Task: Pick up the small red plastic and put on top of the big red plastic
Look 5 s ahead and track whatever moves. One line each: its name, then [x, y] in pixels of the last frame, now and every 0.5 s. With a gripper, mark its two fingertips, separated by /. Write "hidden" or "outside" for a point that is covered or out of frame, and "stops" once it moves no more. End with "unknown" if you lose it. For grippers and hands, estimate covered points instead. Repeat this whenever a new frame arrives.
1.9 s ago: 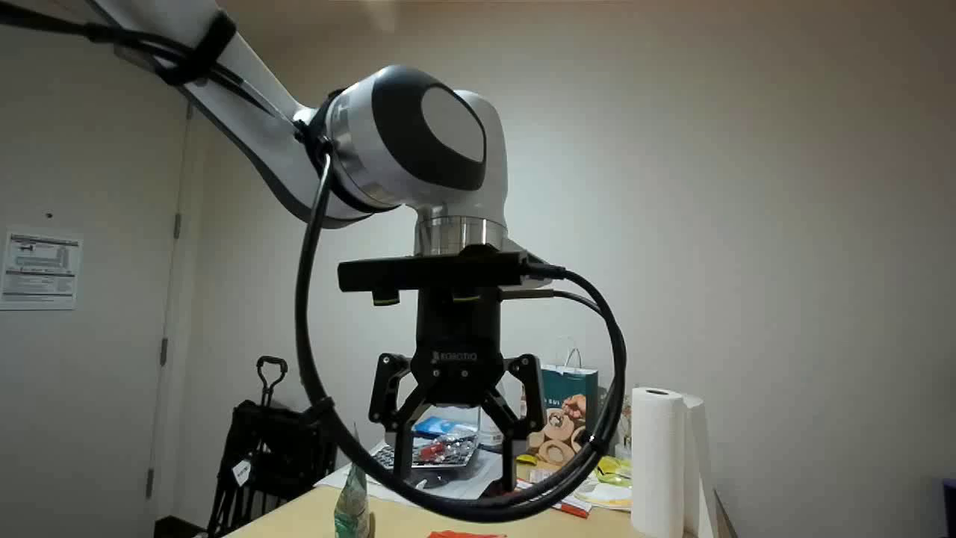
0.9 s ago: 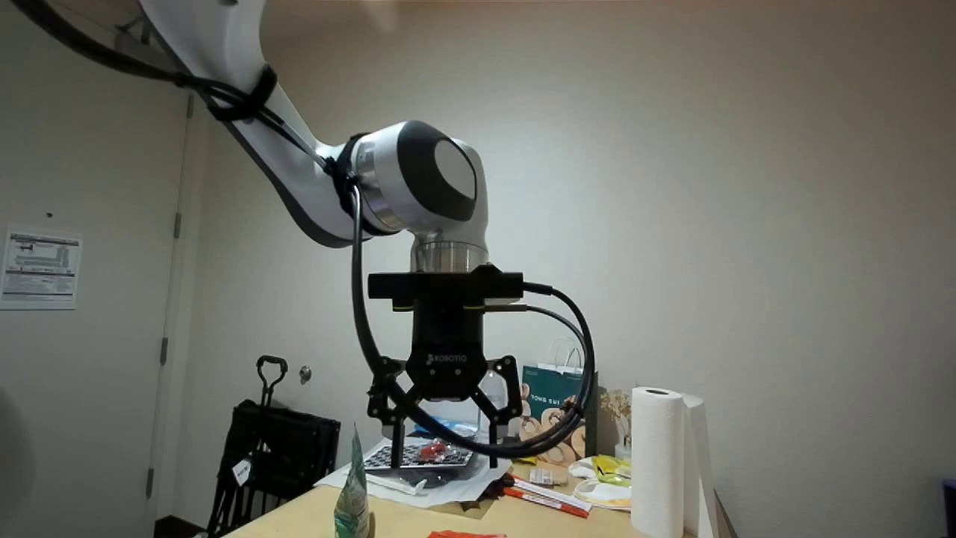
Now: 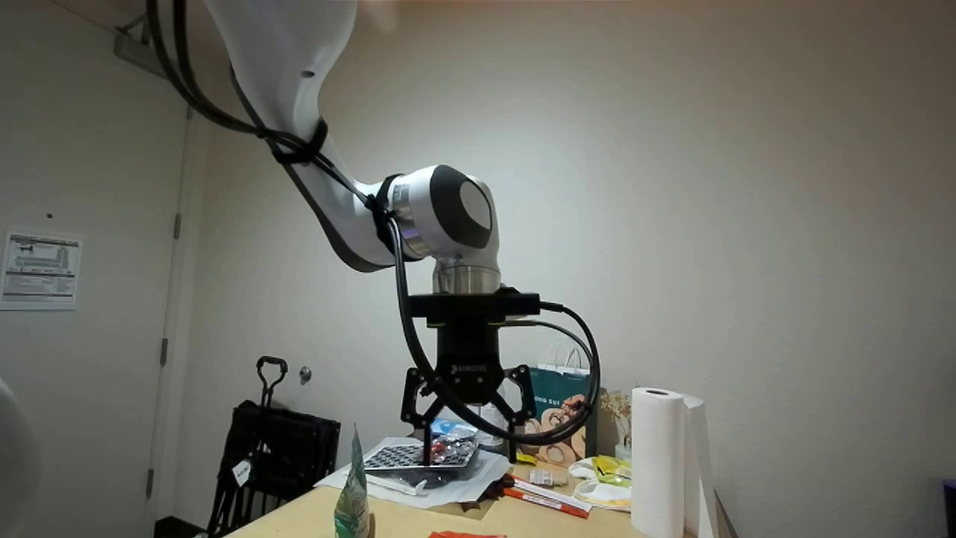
gripper: [511, 462]/[433, 466] [542, 484]/[472, 488] [518, 498]/[451, 493] outside outside outside outside outside outside outside outside

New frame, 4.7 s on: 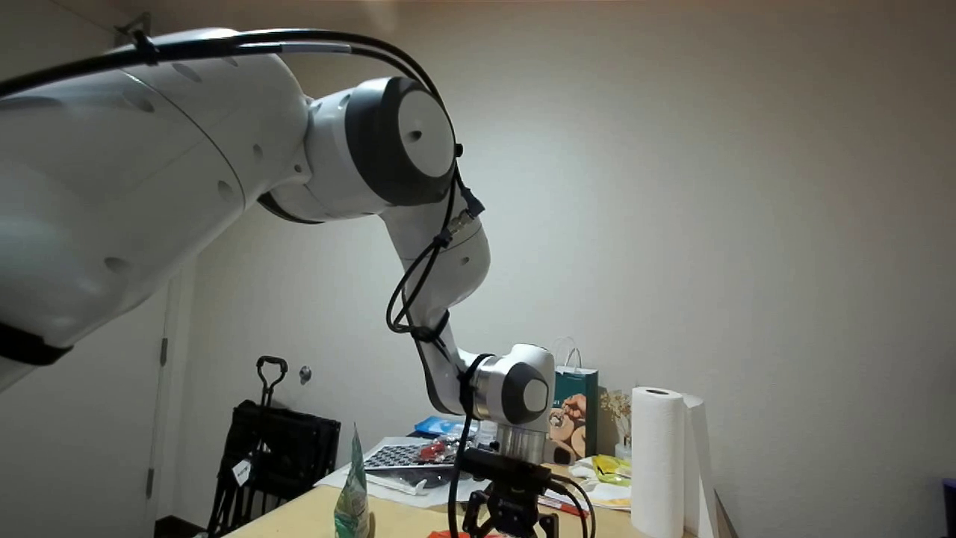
small red snack packet: hidden hidden hidden hidden hidden [462, 532] hidden [439, 534] [431, 521] [418, 502] [431, 521]
gripper: outside outside outside outside outside outside outside outside [437, 520]/[433, 520] [423, 495]/[419, 495] [434, 516]/[430, 517]

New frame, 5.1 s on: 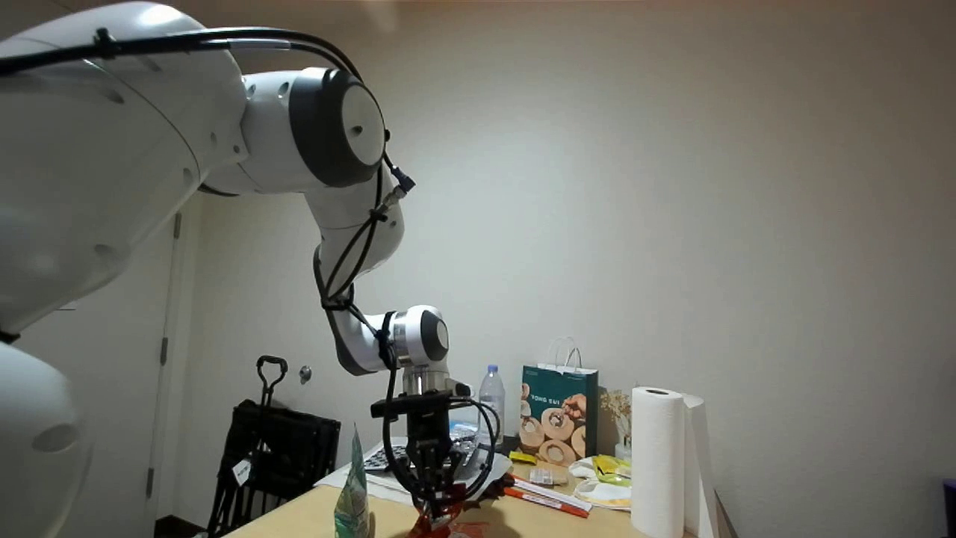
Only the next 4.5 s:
gripper: [435, 518]/[431, 519] [419, 514]/[415, 513] [419, 520]/[416, 519] outside/[418, 536] outside/[406, 530] [450, 523]/[406, 513] [439, 526]/[395, 515] [455, 532]/[411, 519] outside/[450, 527] [502, 530]/[460, 511]

